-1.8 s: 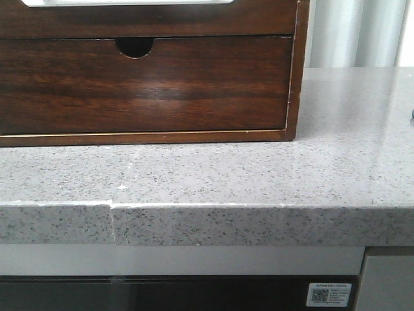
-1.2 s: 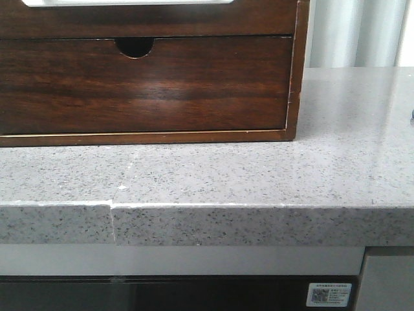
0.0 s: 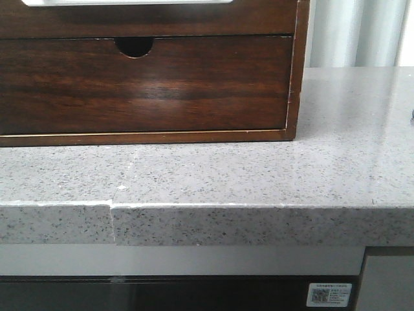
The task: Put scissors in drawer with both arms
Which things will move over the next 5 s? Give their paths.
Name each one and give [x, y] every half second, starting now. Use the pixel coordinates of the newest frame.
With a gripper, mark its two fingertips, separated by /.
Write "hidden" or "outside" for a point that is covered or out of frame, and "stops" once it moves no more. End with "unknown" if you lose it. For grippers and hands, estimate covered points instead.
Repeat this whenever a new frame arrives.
left gripper: outside outside outside outside outside outside outside [68, 21]/[63, 11] [54, 16]/[49, 6] [61, 8]/[56, 2] outside

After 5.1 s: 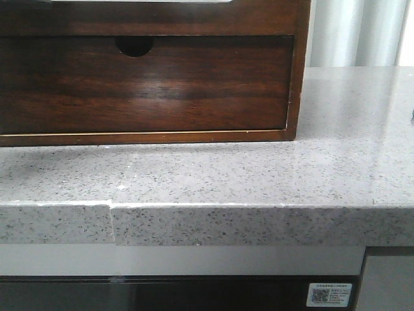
dark wooden drawer with white handle: [150, 18] [166, 24] [175, 27] [177, 34] stops

